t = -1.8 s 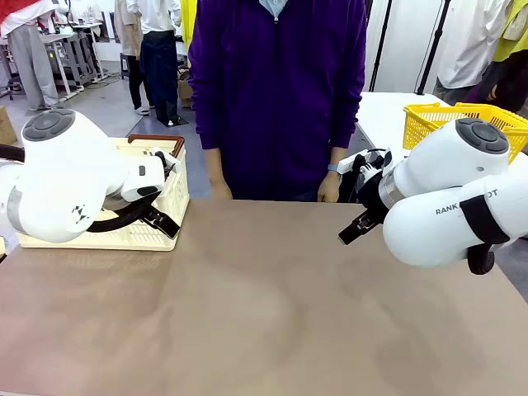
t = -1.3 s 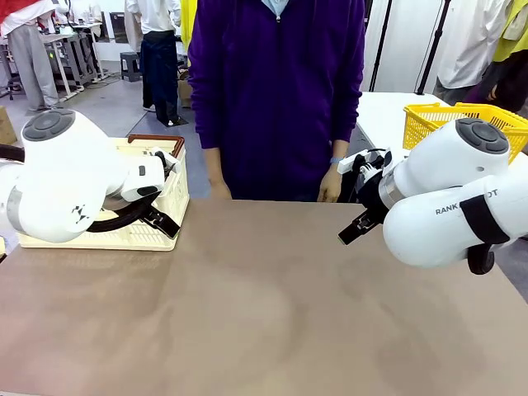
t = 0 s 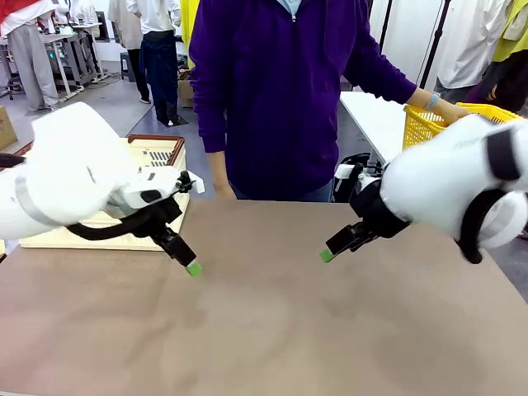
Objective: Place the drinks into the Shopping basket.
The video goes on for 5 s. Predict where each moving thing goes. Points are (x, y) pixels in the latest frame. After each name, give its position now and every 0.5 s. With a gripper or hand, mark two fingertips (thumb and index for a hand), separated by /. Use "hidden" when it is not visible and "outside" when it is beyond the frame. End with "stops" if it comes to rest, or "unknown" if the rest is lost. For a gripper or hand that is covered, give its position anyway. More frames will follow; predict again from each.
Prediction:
blue drink can: hidden hidden (351, 137) (293, 161) (245, 212) (193, 271) (163, 307) stops
hand on the left: (236, 204)/(229, 213) (280, 179)/(276, 187) (313, 150)/(311, 164) (302, 163)/(297, 176) (259, 212)/(240, 223) (209, 266)/(175, 277) (181, 297)/(135, 307) (185, 291)/(135, 300) (204, 260)/(164, 267) (244, 191)/(238, 197) (218, 201)/(212, 210)
hand on the right: (459, 130)/(476, 129) (425, 106)/(443, 108) (346, 116)/(358, 122) (333, 185)/(340, 189) (337, 200)/(344, 204) (336, 201)/(343, 205) (335, 201)/(343, 206) (333, 201)/(341, 206) (329, 202)/(336, 206) (320, 203)/(328, 209) (318, 201)/(325, 206)
robot's left gripper: (195, 271)/(177, 254) (111, 203)/(123, 215) outside/(6, 211) outside/(9, 216) outside/(7, 214) outside/(7, 214) outside/(7, 214) outside/(15, 213) (69, 209)/(55, 225) outside outside
robot's right gripper: (350, 249)/(325, 256) (397, 216)/(387, 189) outside outside stops

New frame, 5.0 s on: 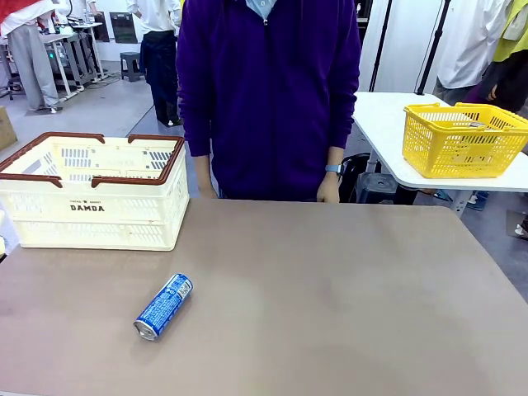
blue drink can: (163, 307) (163, 307) (163, 307) (163, 307) (163, 307) (163, 307) (161, 306) (162, 304) (168, 301) (135, 257) (99, 222)
green and white drink can: hidden hidden hidden hidden hidden hidden hidden (434, 93) (369, 119) (367, 155) (389, 187)
hand on the left: (218, 201)/(212, 210) (226, 203)/(219, 212) (225, 205)/(219, 215) (231, 205)/(224, 215) (240, 203)/(233, 213) (247, 204)/(240, 214) (248, 204)/(242, 214) (248, 202)/(242, 212) (248, 201)/(242, 211) stops
hand on the right: (318, 201)/(325, 206) (328, 200)/(335, 204) (394, 128)/(387, 143) (449, 118)/(469, 118) (462, 130)/(478, 127) (448, 131)/(462, 130) (449, 97)/(466, 94) (428, 82)/(446, 83) (368, 108)/(382, 126) (362, 145)/(382, 164) (379, 181)/(404, 191)
robot's left gripper: outside (91, 203)/(60, 197) (140, 222)/(108, 208) (168, 241)/(134, 224) (181, 283)/(145, 272) (179, 305)/(145, 295) (177, 312)/(146, 297) (175, 308)/(157, 298) (179, 305)/(163, 294) (163, 249)/(146, 238) (125, 234)/(106, 223)

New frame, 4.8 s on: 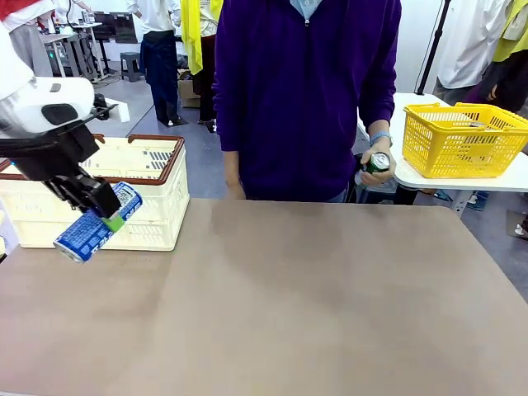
blue drink can: (98, 222) (101, 221) (87, 119) (106, 141) (115, 161) (124, 181) (128, 199) (136, 215) (142, 219) (149, 219) (155, 219)
green and white drink can: (373, 169) (413, 213) (421, 235) stops
hand on the left: (245, 200)/(239, 209) (245, 199)/(239, 208) (243, 198)/(237, 207) (243, 199)/(237, 208) (231, 200)/(225, 209) (219, 201)/(214, 210) (214, 201)/(208, 210) (215, 201)/(209, 210) (224, 200)/(219, 209) (252, 198)/(246, 206) (254, 196)/(248, 200)
hand on the right: (363, 162)/(385, 177) (404, 210)/(431, 213) (410, 230)/(436, 234) (398, 234)/(432, 250) (357, 218)/(378, 229) (316, 202)/(323, 209) (319, 203)/(326, 209) (323, 202)/(330, 208) (327, 200)/(334, 206) (346, 200)/(352, 205) (350, 203)/(357, 210)
robot's left gripper: (119, 228)/(99, 218) (117, 222)/(97, 214) (99, 118)/(79, 121) (118, 137)/(99, 142) (126, 159)/(106, 162) (132, 183)/(114, 185) (137, 200)/(118, 201) (141, 196)/(113, 197) (120, 159)/(85, 162) (49, 194)/(39, 205) (20, 207)/(26, 222)

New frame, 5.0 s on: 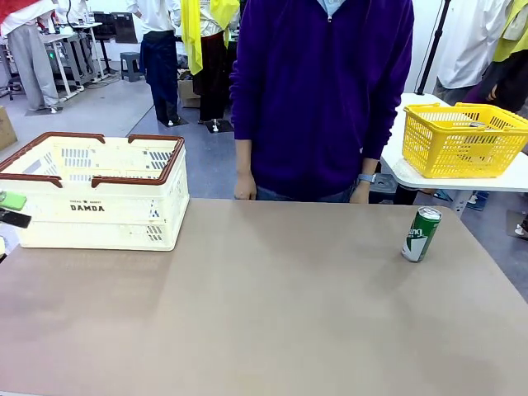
green and white drink can: (421, 235) (421, 235) (421, 235) (421, 235) (421, 235) (421, 235) (421, 235) (421, 235) (422, 236) (432, 221) (409, 214)
blue drink can: (473, 139) (473, 139) (473, 139) (473, 139) (473, 139) (473, 139) (470, 101) (399, 128) (317, 154) (278, 196) (271, 270)
hand on the left: (254, 196)/(248, 200) (247, 197)/(241, 203) (223, 199)/(217, 206) (225, 199)/(219, 208) (234, 199)/(227, 208) (243, 200)/(236, 209) (249, 200)/(243, 209) (254, 197)/(249, 204) (274, 174)/(273, 184) (277, 188)/(273, 207) (267, 250)/(269, 284)
hand on the right: (350, 203)/(357, 210) (348, 202)/(356, 208) (323, 199)/(330, 203) (361, 178)/(370, 180) (413, 152)/(426, 153) (466, 126)/(482, 125) (471, 97)/(483, 87) (395, 116)/(412, 120) (314, 145)/(328, 158) (314, 182)/(323, 190) (334, 198)/(341, 201)
robot's right gripper: outside outside outside (523, 169)/(492, 150) (513, 168)/(478, 157) (465, 203)/(429, 199) (451, 220)/(414, 217) (443, 231)/(407, 227) (436, 234)/(414, 232) (443, 226)/(421, 222) (442, 204)/(423, 205)

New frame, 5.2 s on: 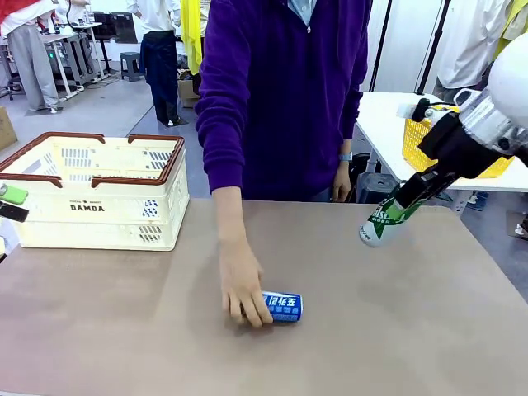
green and white drink can: (389, 217) (509, 236) (485, 218) (418, 203) (379, 206) (338, 215) (285, 229) (270, 240) (267, 247) stops
hand on the left: (262, 280)/(270, 322) (263, 292)/(272, 332) (271, 245)/(282, 265) (244, 203)/(245, 209) (217, 198)/(211, 205) (212, 199)/(206, 207) (214, 199)/(207, 207) (217, 198)/(210, 206) (224, 199)/(217, 207) (230, 198)/(223, 207) (256, 197)/(250, 205)
hand on the right: (334, 198)/(341, 201) (331, 199)/(338, 201) (329, 200)/(336, 203) (319, 201)/(327, 207) (312, 201)/(320, 207) (313, 200)/(321, 206) (318, 200)/(326, 205) (323, 200)/(330, 205) (326, 200)/(334, 204) (335, 200)/(343, 203) (353, 202)/(361, 209)
robot's right gripper: (410, 210)/(395, 215) outside/(513, 227) (525, 227)/(508, 215) (408, 201)/(392, 190) (414, 205)/(396, 196) (352, 211)/(334, 205) (293, 221)/(274, 224) (281, 231)/(264, 238) (282, 231)/(261, 240) (338, 165)/(312, 161) (499, 163)/(486, 130)

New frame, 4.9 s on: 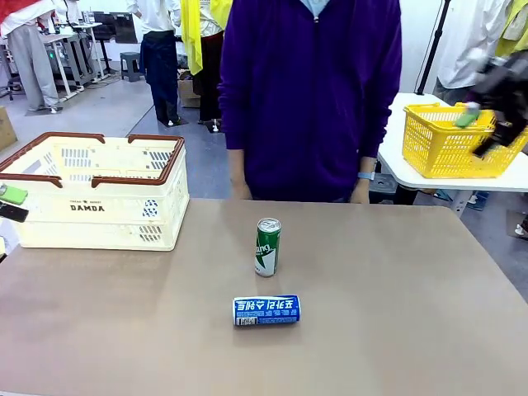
hand on the left: (251, 197)/(245, 205) (250, 198)/(244, 206) (243, 198)/(236, 206) stops
hand on the right: (351, 202)/(358, 209) (345, 202)/(353, 209) (336, 202)/(343, 209) stops
robot's left gripper: (22, 201)/(23, 216) (22, 201)/(23, 216) (22, 201)/(23, 216) (36, 185)/(23, 203) (225, 163)/(176, 158) (291, 183)/(244, 174) (301, 189)/(255, 182) (299, 212)/(256, 214) (292, 234)/(252, 235) (287, 236)/(250, 237) (285, 239)/(251, 240)
robot's right gripper: (476, 156)/(459, 129) outside (526, 212)/outside outside stops

